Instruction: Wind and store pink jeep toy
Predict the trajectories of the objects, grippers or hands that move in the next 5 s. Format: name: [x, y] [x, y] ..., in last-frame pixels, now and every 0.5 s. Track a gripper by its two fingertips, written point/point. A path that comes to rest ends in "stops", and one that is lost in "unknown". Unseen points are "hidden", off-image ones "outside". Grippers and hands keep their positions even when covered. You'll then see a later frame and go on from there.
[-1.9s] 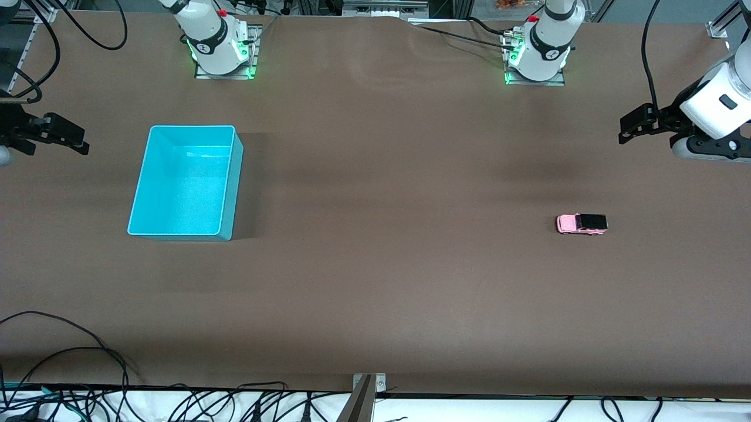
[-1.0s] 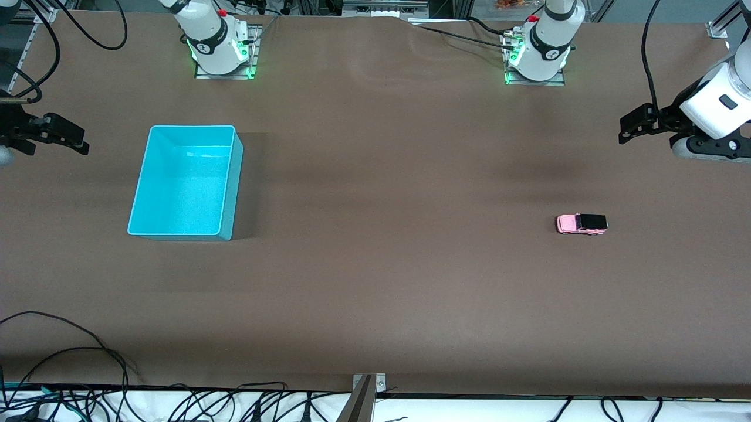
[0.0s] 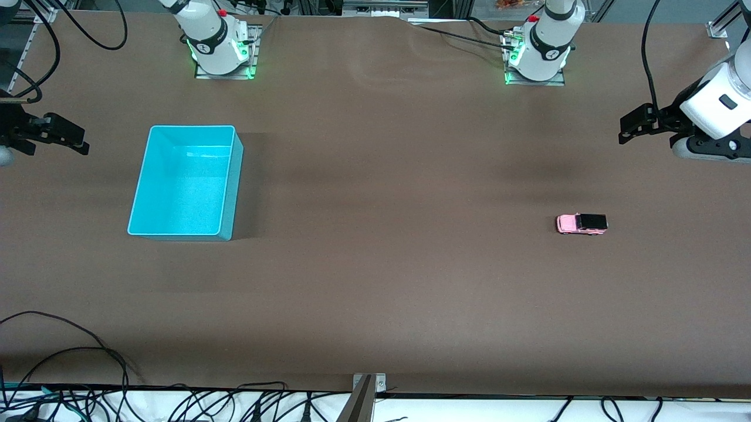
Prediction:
robot's left gripper: [622, 138]/[669, 143] [622, 139]/[669, 143] [622, 139]/[669, 143] [622, 139]/[669, 143] [622, 139]/[669, 143] [622, 138]/[668, 142] [622, 139]/[669, 143] [628, 144]/[673, 156] [646, 157]/[684, 182] [628, 196]/[653, 227] [608, 202]/[627, 234]

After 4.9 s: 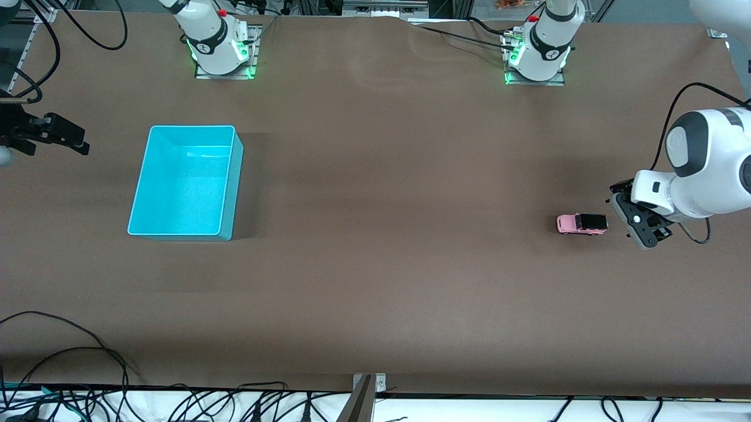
pink toy jeep with black roof: [582, 224] [582, 224] [582, 224] [582, 224] [582, 225] [576, 225] [579, 225] [599, 226] [629, 228] [643, 229] [646, 231]
robot's left gripper: [610, 202]/[629, 233] [606, 208]/[622, 239] [595, 207]/[607, 236] [589, 209]/[598, 237] [587, 216]/[592, 233] [584, 217]/[588, 233] [581, 218]/[584, 233] [604, 218]/[608, 234] [643, 221]/[648, 236] [649, 222]/[654, 237] [654, 223]/[660, 239]

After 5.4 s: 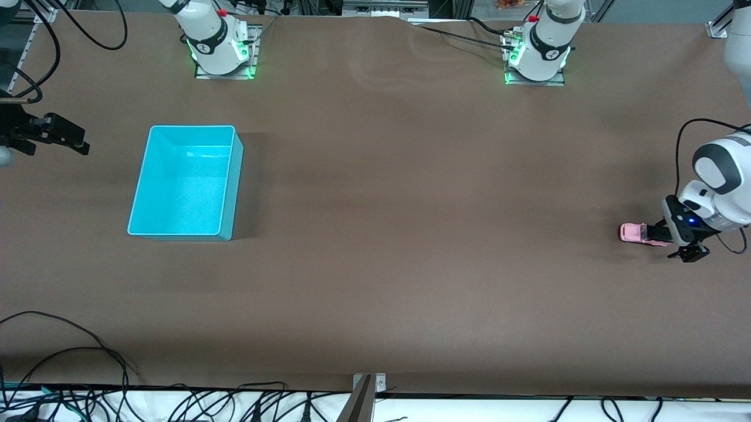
pink toy jeep with black roof: [645, 234] [606, 229] [566, 223] [511, 215] [431, 205] [354, 194] [307, 187] [261, 181] stops
robot's left gripper: [660, 227]/[672, 256] [675, 224]/[688, 256] [674, 214]/[693, 246] [679, 193]/[703, 224] [681, 170]/[711, 198] [679, 132]/[719, 153] [666, 134]/[709, 151] [658, 136]/[701, 152] [641, 134]/[685, 150] [619, 138]/[667, 147] [622, 132]/[669, 140]
robot's right gripper: [35, 150]/[85, 150] [35, 150]/[85, 150] [35, 150]/[85, 150] [35, 150]/[85, 150] [35, 150]/[85, 150] [36, 150]/[85, 150] [35, 150]/[85, 150] [63, 147]/[111, 143] [134, 165]/[170, 137] [200, 205]/[207, 168] [242, 200]/[245, 168]

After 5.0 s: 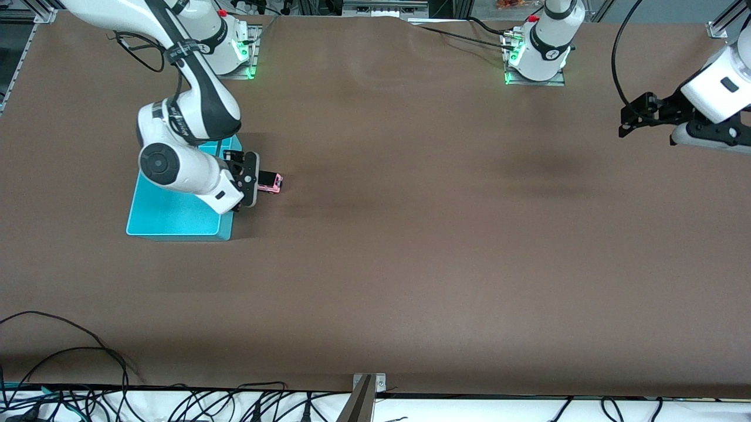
pink toy jeep with black roof: [261, 181] [261, 181] [261, 182] [260, 186] [259, 191] [211, 185] [179, 176] [191, 170] stops
robot's left gripper: [622, 132]/[669, 140] [611, 121]/[658, 131] stops
robot's right gripper: [242, 200]/[245, 168] [257, 195]/[260, 165] [259, 193]/[260, 167] [258, 190]/[258, 175] [254, 199]/[255, 182] [197, 195]/[198, 175] [174, 185]/[173, 167] [188, 177]/[187, 161] [189, 178]/[188, 162] [190, 186]/[189, 164] [160, 197]/[163, 165]

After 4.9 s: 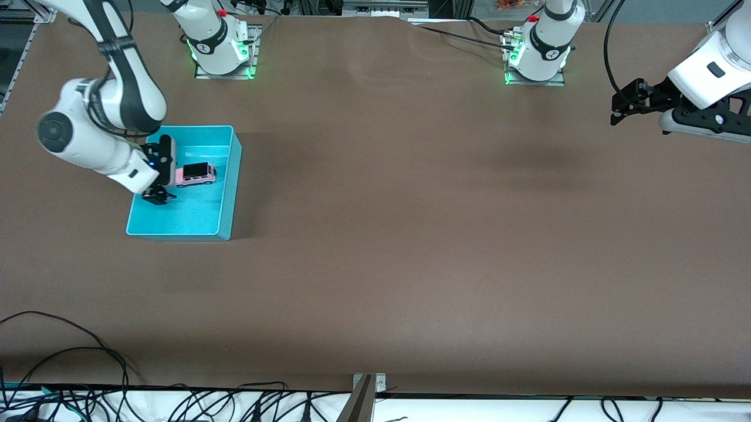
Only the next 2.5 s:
robot's right gripper: [172, 196]/[173, 166] [101, 197]/[125, 162] [72, 184]/[117, 168] [48, 166]/[95, 157] [40, 130]/[89, 127] [47, 147]/[95, 144]

